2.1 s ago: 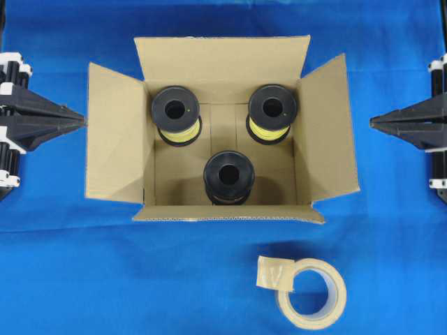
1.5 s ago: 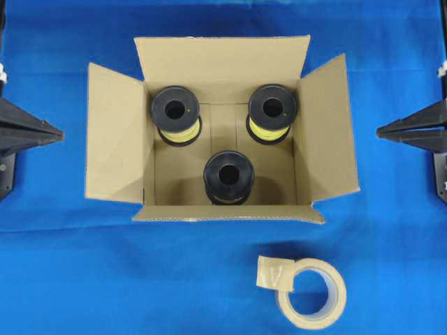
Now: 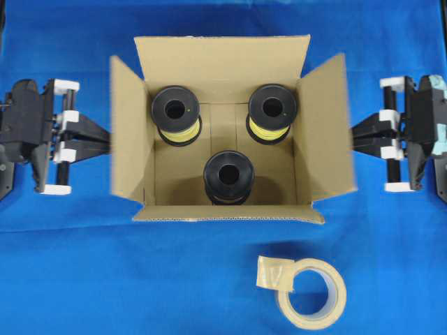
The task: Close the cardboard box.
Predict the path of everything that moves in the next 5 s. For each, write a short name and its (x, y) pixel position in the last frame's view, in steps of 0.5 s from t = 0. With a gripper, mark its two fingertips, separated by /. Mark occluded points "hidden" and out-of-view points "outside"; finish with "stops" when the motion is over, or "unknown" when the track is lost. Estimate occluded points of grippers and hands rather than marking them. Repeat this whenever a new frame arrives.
cardboard box: (229, 133) (227, 130) (226, 130) (226, 130) (226, 120) stops
robot's left gripper: (122, 146)/(122, 149) (168, 145)/(168, 148) (186, 148)/(186, 151) (213, 122)/(213, 125) (240, 80)/(240, 82) (245, 80)/(245, 83) (245, 81)/(245, 84) (246, 80)/(247, 83) (246, 81)/(246, 84) stops
robot's right gripper: (334, 147)/(334, 141) (292, 146)/(292, 140) (263, 154)/(264, 148) (263, 154)/(263, 148) (263, 154)/(263, 148) (262, 153)/(263, 148) (273, 158)/(273, 152) (323, 241)/(320, 234) (311, 274)/(308, 268) (295, 232)/(293, 226) (284, 179)/(283, 174)

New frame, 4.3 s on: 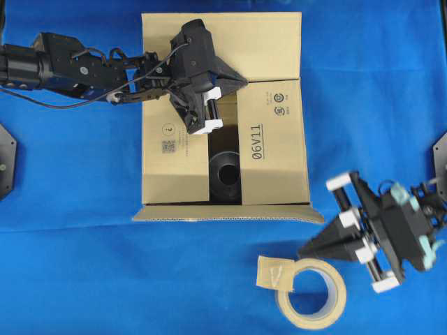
cardboard box: (226, 120) (225, 119) (225, 119) (225, 118) (225, 118) (225, 118) (225, 120) (226, 141) (226, 145) stops
robot's left gripper: (245, 82)/(246, 85) (245, 83)/(246, 86) (245, 84)/(246, 86) (246, 72)/(247, 75) outside outside (230, 6)/(231, 9) (216, 54)/(217, 57) (202, 106)/(202, 109) (190, 131)/(191, 134) (191, 133)/(191, 135)
robot's right gripper: (303, 261)/(301, 255) (288, 194)/(287, 187) (280, 178)/(280, 173) (280, 178)/(279, 173) (280, 178)/(279, 173) (280, 178)/(279, 172) (279, 178)/(279, 172) (280, 178)/(279, 172) (280, 173)/(280, 168) (278, 159)/(278, 154) (281, 142)/(282, 136)

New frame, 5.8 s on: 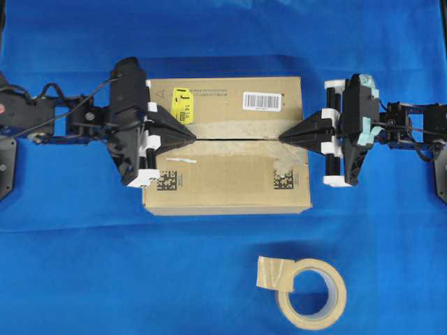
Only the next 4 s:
robot's left gripper: (193, 137)/(193, 140) (175, 141)/(175, 144) (167, 134)/(167, 137) (166, 136)/(166, 139) (166, 139)/(166, 142) (165, 143)/(165, 146) stops

